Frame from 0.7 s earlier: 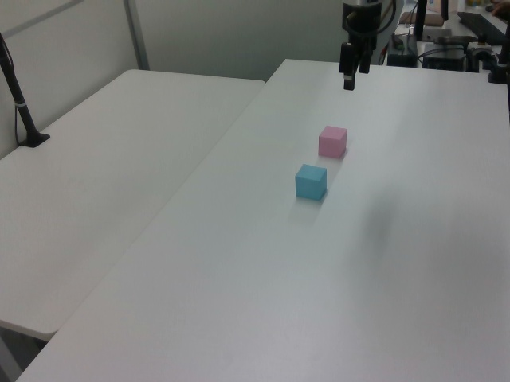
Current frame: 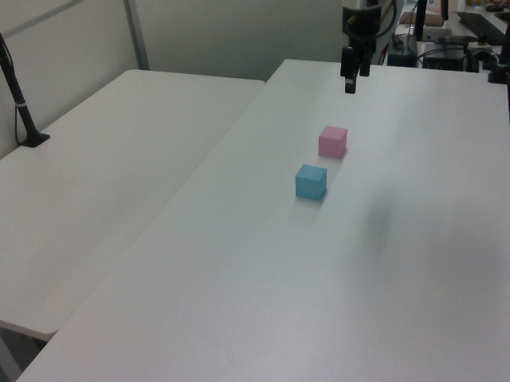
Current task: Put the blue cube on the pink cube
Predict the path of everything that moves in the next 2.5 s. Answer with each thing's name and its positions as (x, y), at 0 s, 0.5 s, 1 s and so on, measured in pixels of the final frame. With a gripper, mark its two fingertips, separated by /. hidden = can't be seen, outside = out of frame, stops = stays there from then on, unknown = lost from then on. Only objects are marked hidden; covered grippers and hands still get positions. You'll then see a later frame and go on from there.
blue cube: (311, 182) (311, 182) (311, 183) (310, 177) (317, 148) (334, 118)
gripper: (364, 77)/(351, 93) (337, 123)/(326, 141) (321, 166)/(310, 186) (316, 185)/(308, 199) (325, 134)/(319, 145) (340, 118)/(335, 130)

